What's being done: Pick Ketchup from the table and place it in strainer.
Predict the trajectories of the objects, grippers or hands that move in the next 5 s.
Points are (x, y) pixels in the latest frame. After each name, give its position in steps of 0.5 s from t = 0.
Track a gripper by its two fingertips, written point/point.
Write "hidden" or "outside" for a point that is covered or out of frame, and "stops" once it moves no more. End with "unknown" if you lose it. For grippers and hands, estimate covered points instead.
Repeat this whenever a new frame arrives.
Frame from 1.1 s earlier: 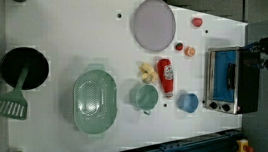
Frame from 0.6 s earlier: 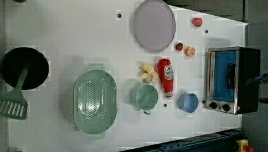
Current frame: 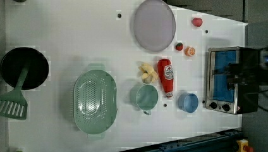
red ketchup bottle: (166, 76) (166, 76) (166, 76) (166, 76) (166, 76) (172, 76) (186, 75) (183, 78) (148, 93) (123, 97) (102, 99)
black robot gripper: (212, 72)/(226, 77) (186, 79)/(198, 79) (174, 80)/(186, 80) (162, 82)/(174, 82) (160, 82)/(169, 82) (166, 81)/(175, 82) (179, 80)/(189, 81) (175, 85)/(185, 87) (140, 100)/(151, 103) (119, 103)/(131, 105) (102, 102)/(115, 104)

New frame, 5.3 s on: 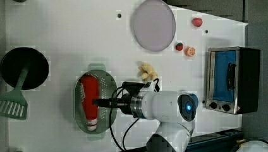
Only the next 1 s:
black robot gripper: (92, 102)/(106, 103) (135, 86)/(150, 93) (178, 69)/(195, 83)

